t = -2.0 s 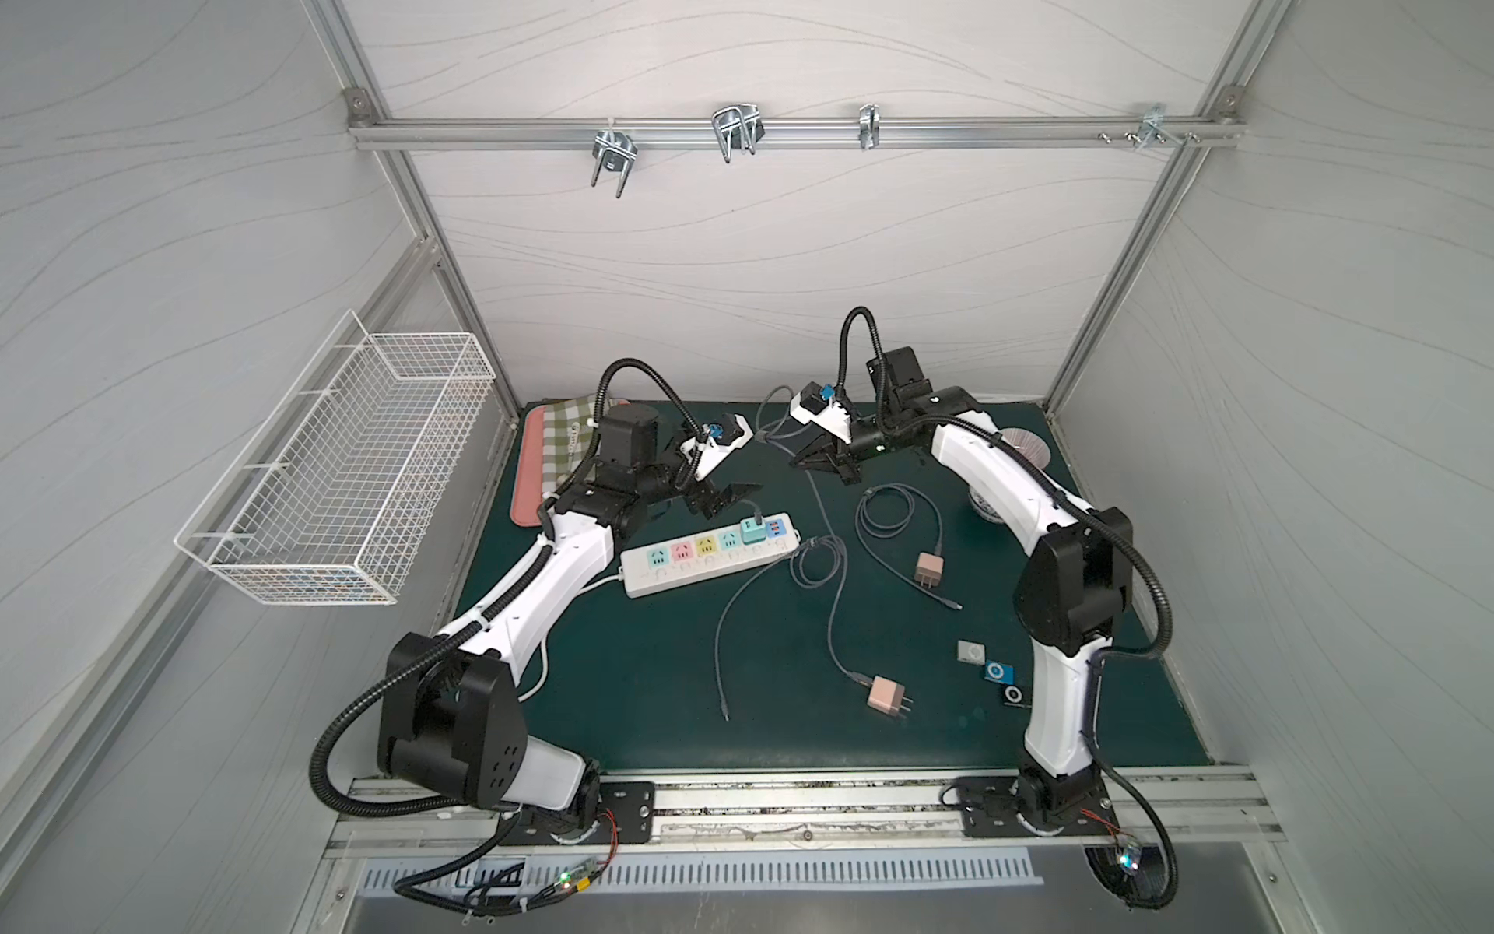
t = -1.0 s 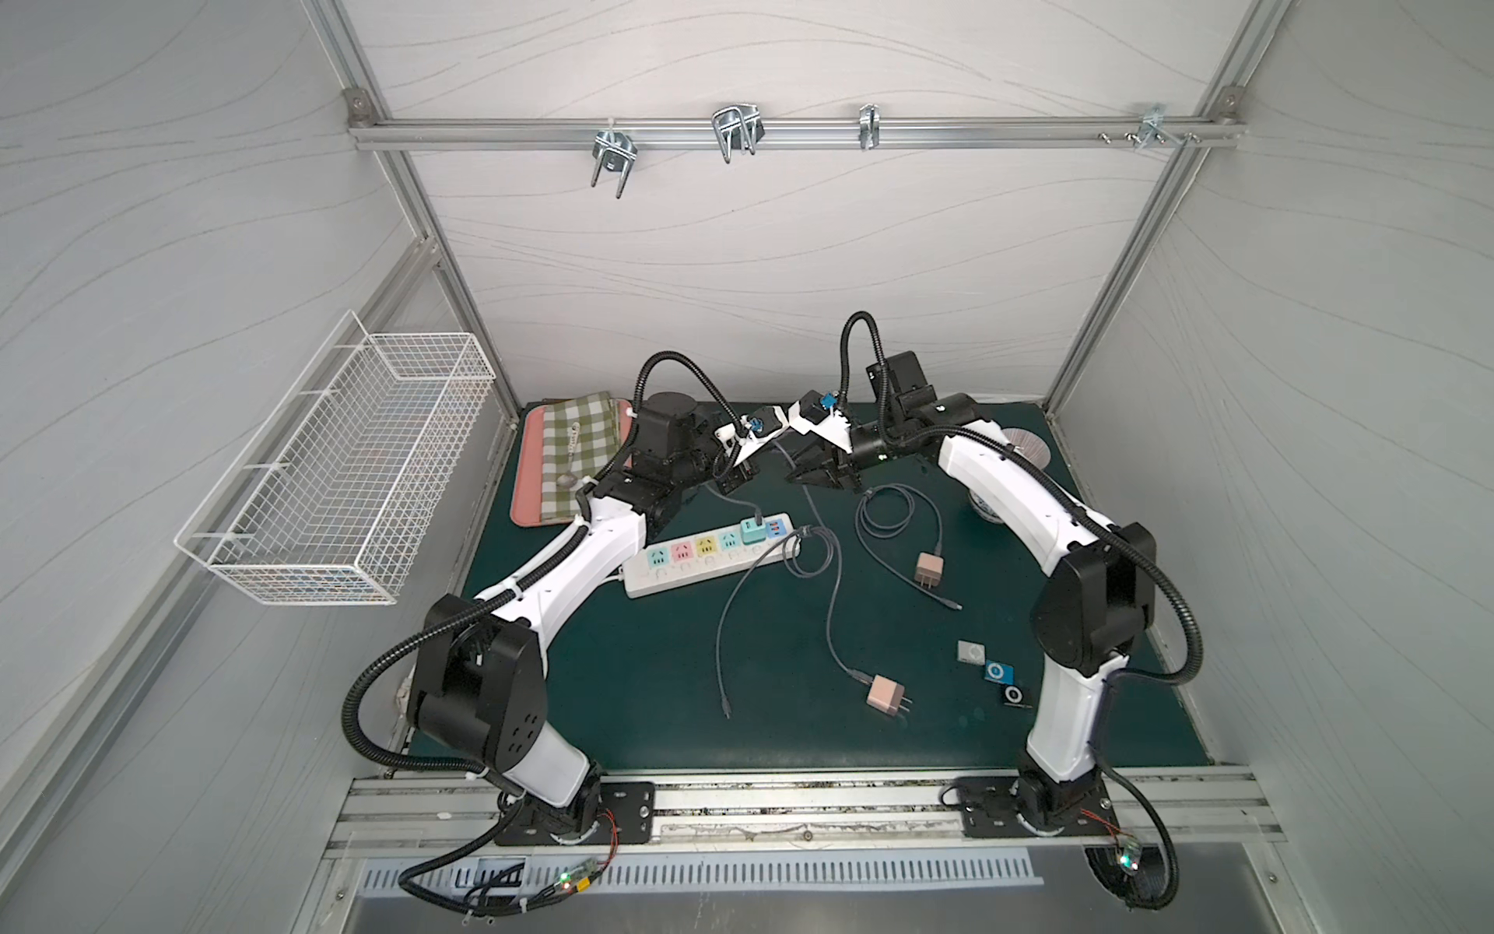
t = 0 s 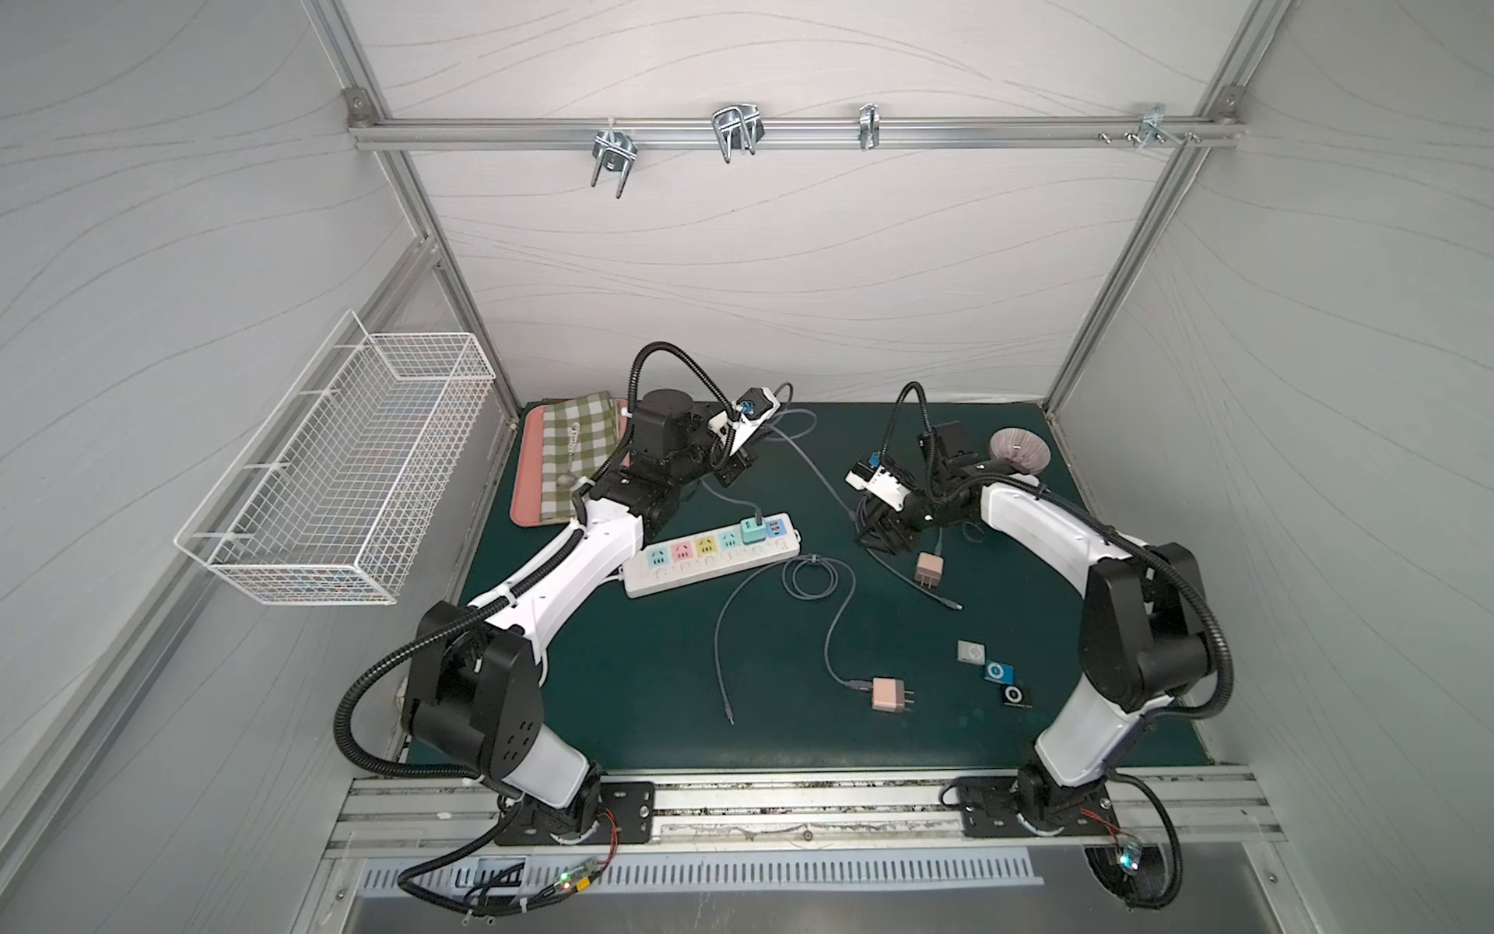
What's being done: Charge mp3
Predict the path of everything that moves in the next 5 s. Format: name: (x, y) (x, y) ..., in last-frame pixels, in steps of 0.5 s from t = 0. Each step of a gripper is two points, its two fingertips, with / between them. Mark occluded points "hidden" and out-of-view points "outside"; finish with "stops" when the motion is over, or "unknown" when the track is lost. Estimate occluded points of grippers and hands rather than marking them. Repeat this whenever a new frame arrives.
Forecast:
grey cable of teal charger: (789, 453) (790, 449) (791, 446) (801, 464) (818, 501) (820, 509) stops
left gripper: (766, 441)/(759, 437) (766, 437)/(759, 432) (766, 434)/(759, 430) (770, 451)/(762, 444) (787, 490)/(777, 481) (830, 505)/(822, 493) (848, 504)/(843, 492) (850, 500)/(845, 492) stops
right gripper: (857, 539)/(861, 532) (852, 534)/(857, 527) (850, 528)/(854, 521) (857, 514)/(862, 507) (872, 497)/(876, 490) (871, 498)/(875, 491) (866, 497)/(870, 490) (866, 499)/(870, 492) (881, 500)/(887, 490) (881, 496)/(886, 478) (869, 490)/(874, 468)

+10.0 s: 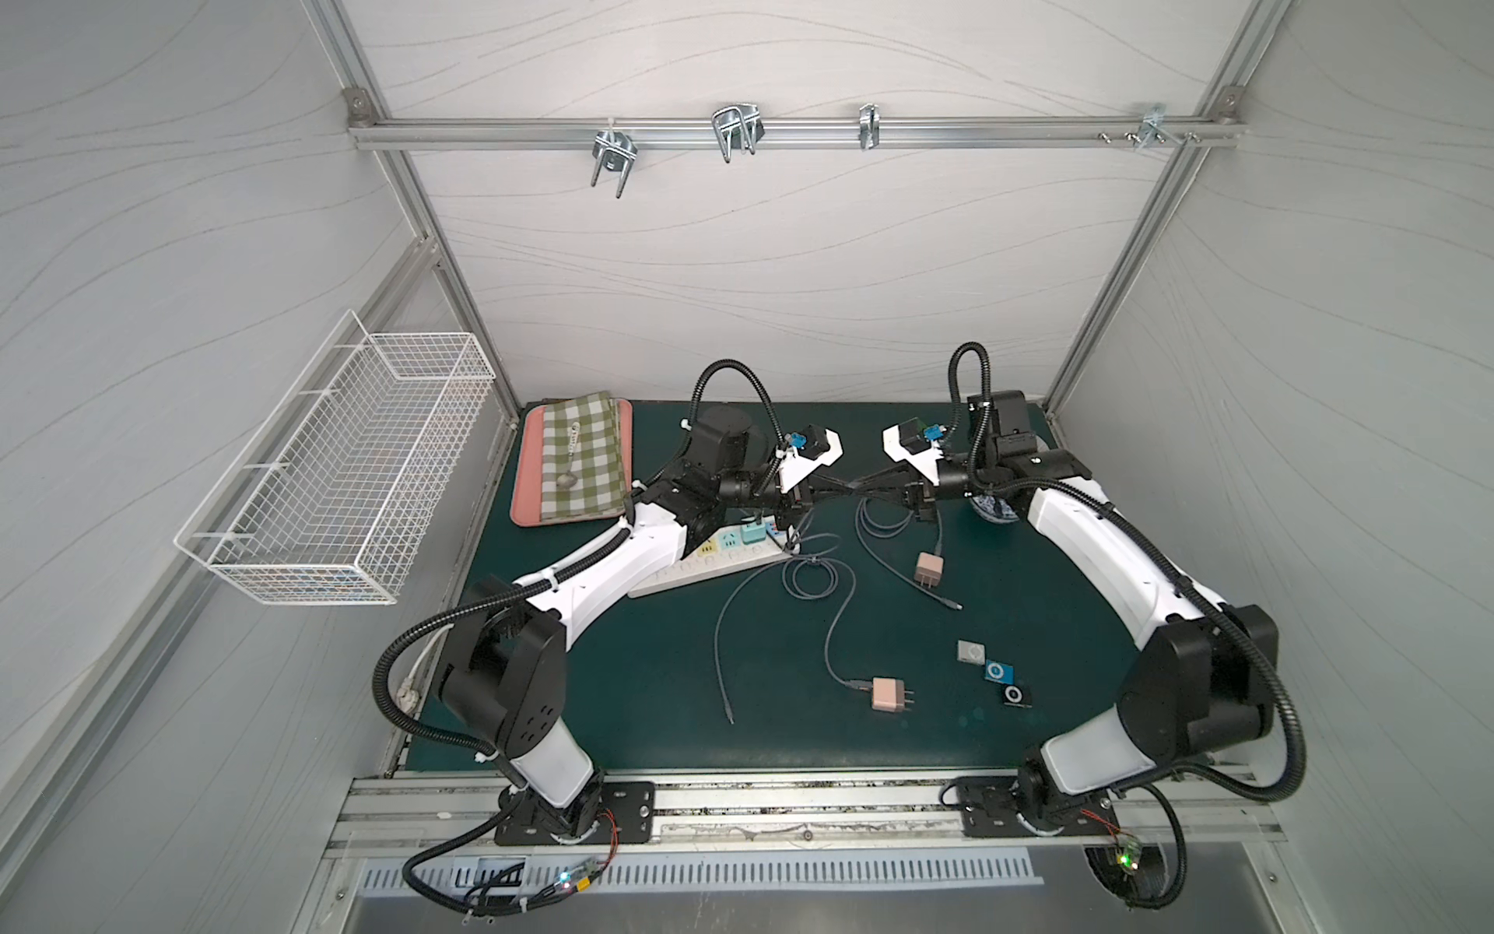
left gripper: (854, 493)/(852, 488) (854, 493)/(852, 488) (854, 494)/(852, 489) (853, 497)/(850, 492) (852, 497)/(850, 493) (852, 497)/(850, 493) (843, 499)/(840, 494) (831, 502)/(829, 495) (819, 504)/(817, 497) stops
right gripper: (850, 490)/(852, 481) (856, 494)/(860, 479) (856, 498)/(861, 481) (851, 500)/(856, 487) (850, 500)/(854, 490) (852, 500)/(856, 490) (882, 537)/(892, 533) (919, 584)/(935, 587) (957, 630)/(979, 641) (960, 634)/(986, 648) (945, 631)/(974, 645)

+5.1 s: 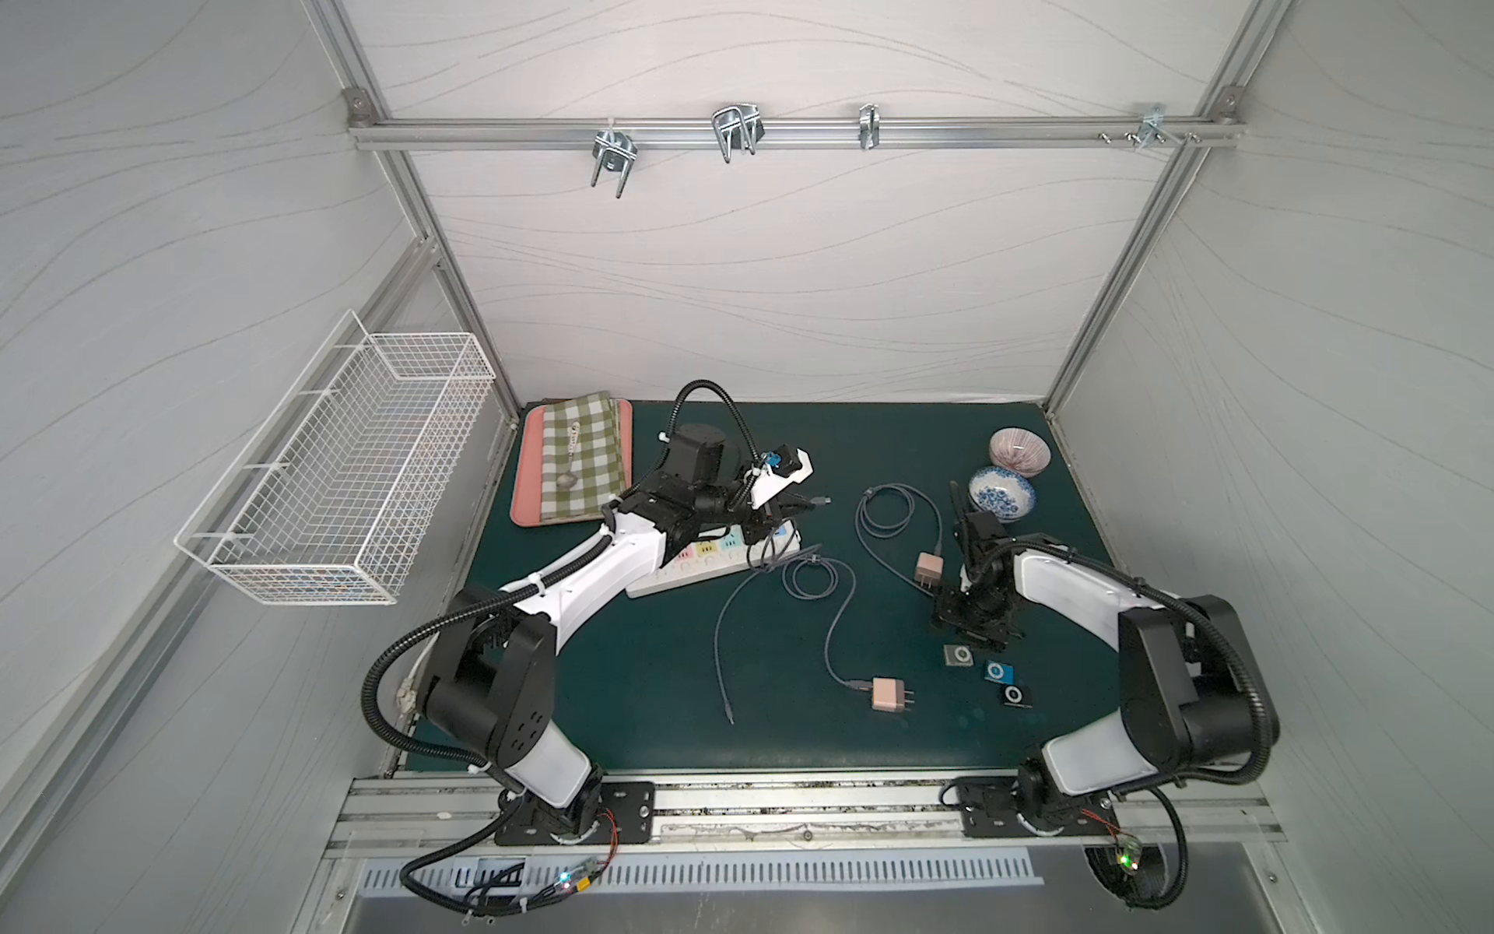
silver mp3 player: (957, 656) (938, 661) (934, 655) (929, 648) (927, 644) (927, 644) (927, 644) (927, 645) (927, 647) (927, 649) hidden
right gripper: (941, 630)/(971, 644) (936, 635)/(964, 647) (924, 636)/(953, 649) (913, 637)/(943, 650) (905, 634)/(935, 645) (903, 624)/(932, 629) (902, 620)/(931, 620) (907, 638)/(939, 638) (911, 653)/(940, 651) stops

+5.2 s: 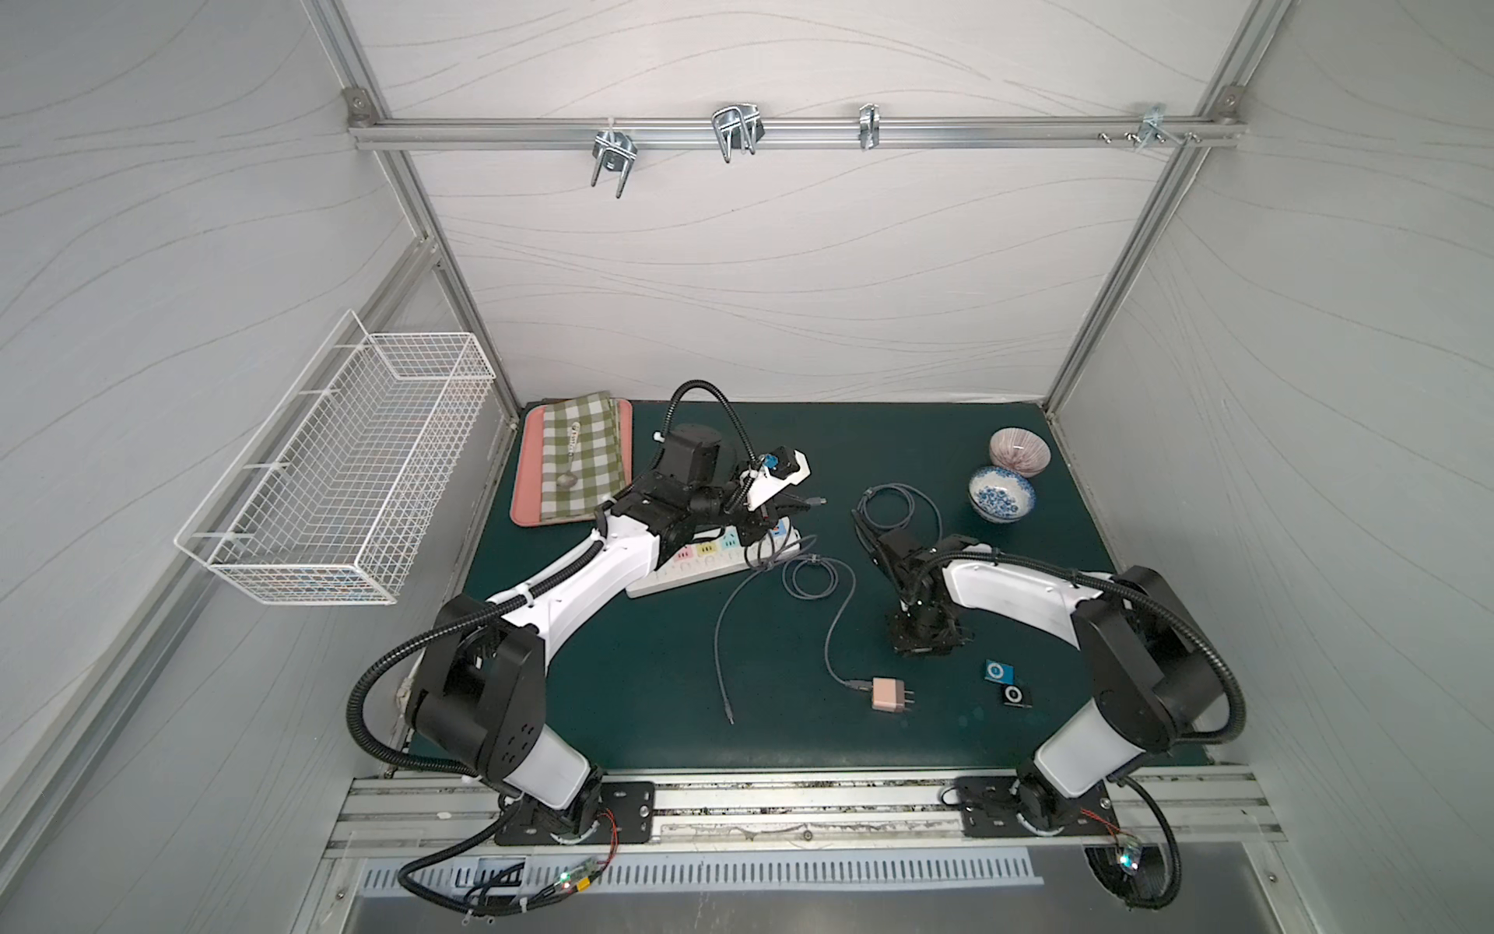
grey cable of teal charger: (784, 535) (784, 533) (784, 532) (784, 532) (788, 534) (796, 537) (803, 538) (806, 539) stops
left gripper: (812, 507)/(810, 500) (810, 505)/(808, 498) (810, 504)/(808, 497) (810, 504)/(808, 497) (817, 509)/(814, 502) (835, 515)/(832, 508) (851, 515)/(849, 508) (858, 516)/(856, 509) (863, 516)/(860, 509) stops
right gripper: (908, 649)/(931, 649) (906, 634)/(929, 634) (904, 626)/(926, 626) (899, 617)/(921, 617) (895, 569)/(911, 561) (887, 507)/(896, 488) (877, 514)/(887, 495) stops

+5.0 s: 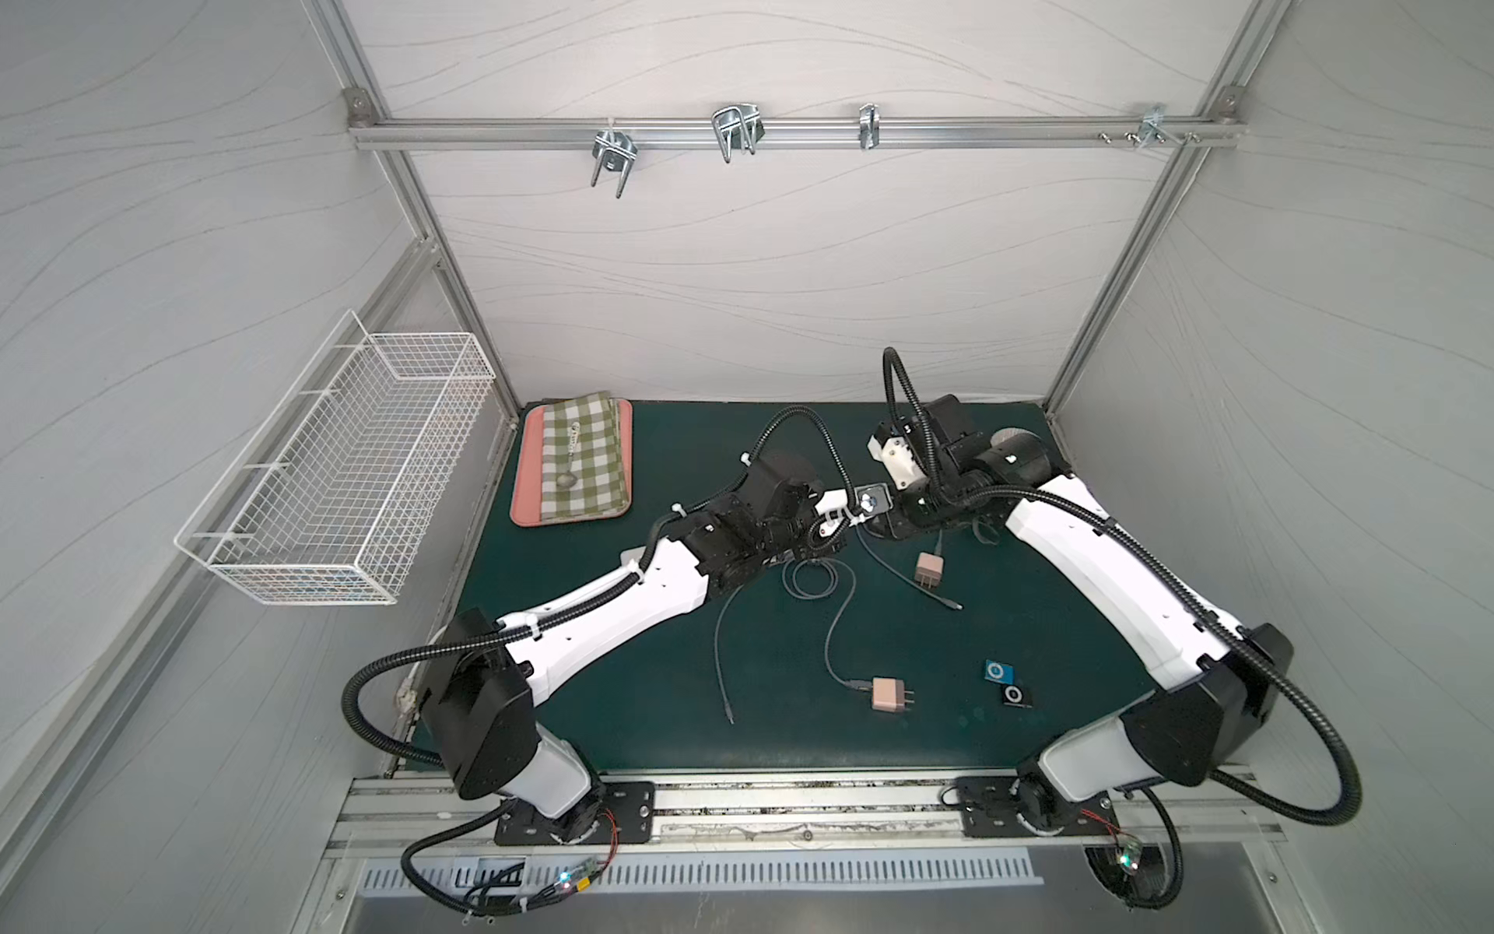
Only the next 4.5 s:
silver mp3 player: hidden hidden hidden hidden (903, 392) (915, 374) hidden hidden (915, 465) (915, 465)
grey cable of teal charger: (815, 537) (814, 538) (811, 539) (811, 517) (812, 460) (805, 445) (804, 471) stops
left gripper: (873, 514)/(871, 507) (870, 516)/(868, 509) (868, 519)/(865, 511) (843, 505)/(838, 495) (787, 465)/(775, 455) (765, 460)/(753, 450) (771, 469)/(757, 460) (776, 482)/(761, 472) (775, 495)/(761, 485) (763, 504)/(749, 495)
right gripper: (871, 521)/(880, 502) (869, 525)/(878, 507) (866, 532)/(875, 514) (875, 496)/(885, 478) (899, 406)/(908, 390) (908, 402)/(918, 387) (908, 454)/(923, 443) (909, 467)/(925, 458) (905, 506)/(923, 499) (880, 687)/(904, 694)

